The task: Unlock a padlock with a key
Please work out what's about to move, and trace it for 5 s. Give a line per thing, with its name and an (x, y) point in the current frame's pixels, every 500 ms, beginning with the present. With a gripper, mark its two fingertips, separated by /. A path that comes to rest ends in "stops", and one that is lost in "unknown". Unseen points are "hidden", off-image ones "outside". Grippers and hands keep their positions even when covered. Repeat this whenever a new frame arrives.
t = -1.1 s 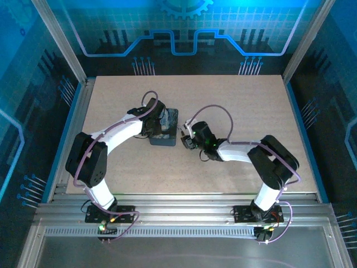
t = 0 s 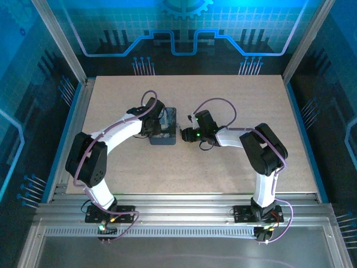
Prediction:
dark blue patterned tin box: (163, 126) (163, 126) (163, 126) (164, 125) (164, 125) (165, 124) (165, 124) (165, 124) (159, 125) (153, 126) (152, 126)
small black padlock: (182, 132) (182, 131) (182, 131) (183, 129) (184, 126) (185, 121) (191, 126) (197, 132) hidden hidden hidden
robot's left gripper: (146, 128)/(152, 128) (146, 128)/(152, 128) (146, 128)/(152, 128) (147, 128)/(151, 128) (150, 129)/(153, 128) (150, 128)/(153, 128) (148, 129)/(155, 128) (138, 126)/(149, 124) (136, 132)/(147, 130) (126, 133)/(136, 130) (105, 131)/(124, 123)
robot's right gripper: (183, 132)/(189, 131) (182, 131)/(188, 131) (179, 130)/(185, 130) (182, 130)/(183, 130) (183, 123)/(183, 123) (184, 119)/(184, 119) (200, 115)/(201, 116) (196, 126)/(214, 125) (173, 127)/(187, 124) (150, 136)/(162, 133) (175, 126)/(191, 121)

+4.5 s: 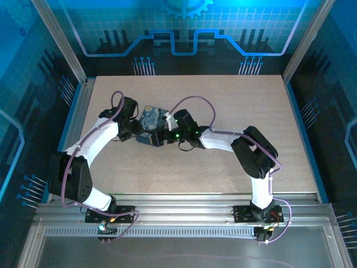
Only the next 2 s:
robot's left gripper: (126, 133)/(136, 130) (105, 131)/(124, 123) (106, 130)/(126, 126) (113, 124)/(132, 124) (111, 124)/(130, 122)
robot's right gripper: (150, 136)/(162, 133) (174, 127)/(189, 122) (233, 127)/(252, 128) (232, 127)/(251, 126) (233, 124)/(252, 124)

